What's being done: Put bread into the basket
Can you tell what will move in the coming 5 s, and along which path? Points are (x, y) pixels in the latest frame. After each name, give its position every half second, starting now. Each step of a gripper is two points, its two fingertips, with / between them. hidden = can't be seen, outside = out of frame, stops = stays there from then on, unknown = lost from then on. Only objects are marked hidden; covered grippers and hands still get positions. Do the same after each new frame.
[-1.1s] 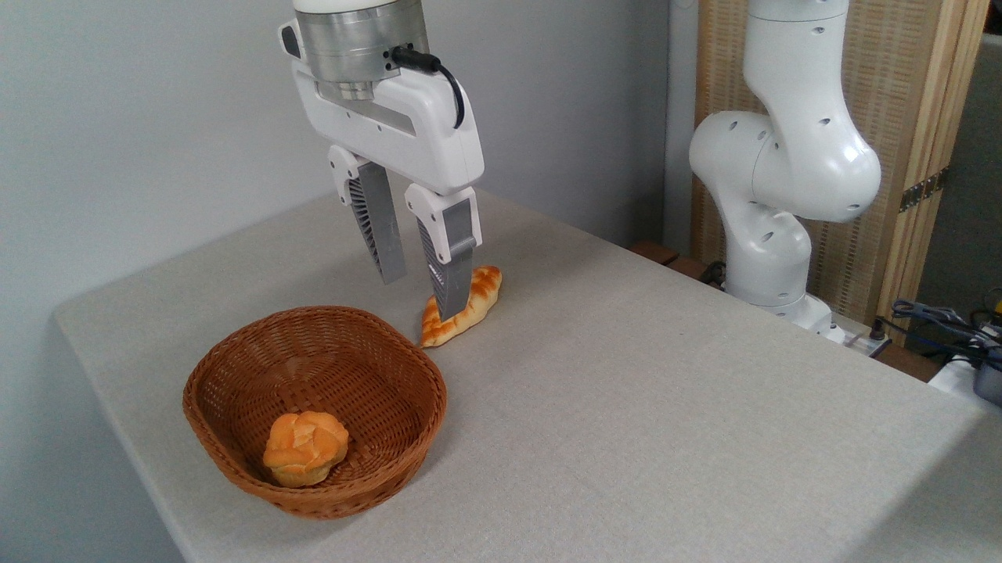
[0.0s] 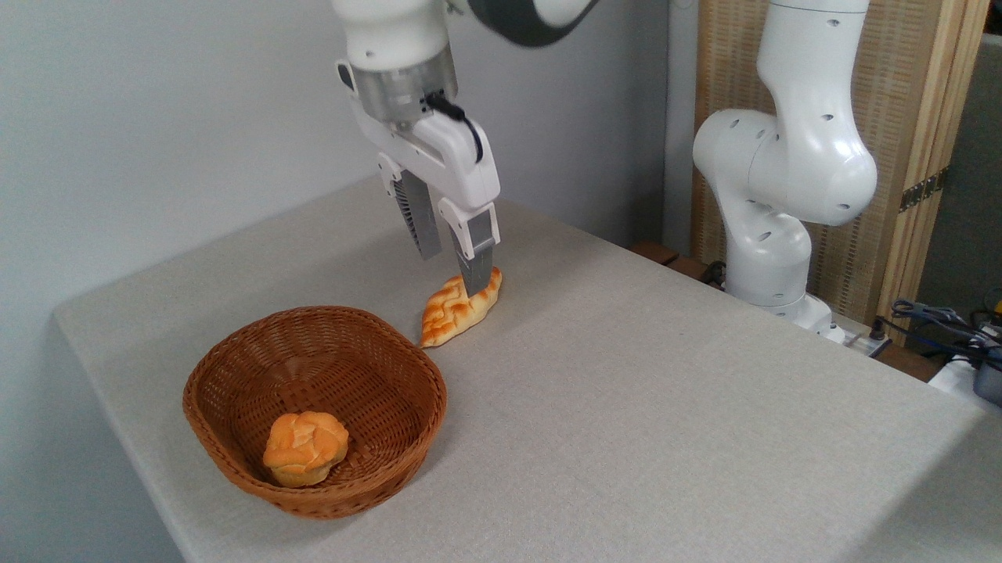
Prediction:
long braided bread: (462, 306) (462, 306) (462, 306) (461, 306) (459, 306) (403, 313) (312, 327) (294, 343) (294, 363) (297, 396) (297, 396)
robot gripper: (431, 255)/(479, 291) (433, 272)/(482, 300) (436, 289)/(485, 309) (439, 296)/(477, 312) (441, 301)/(467, 313) (387, 308)/(408, 321) (298, 320)/(316, 336) (276, 321)/(297, 346) (272, 317)/(297, 351) (285, 297)/(321, 329) (352, 259)/(402, 286)

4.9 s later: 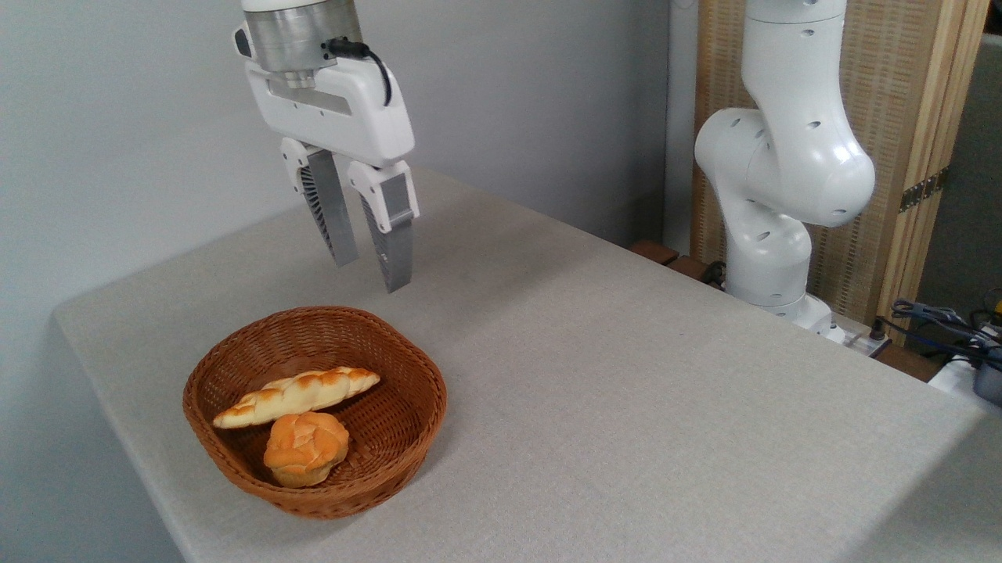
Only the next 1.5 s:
robot gripper: (346, 263)/(398, 288) (371, 248)/(419, 281) (378, 247)/(430, 282) (382, 249)/(435, 283)

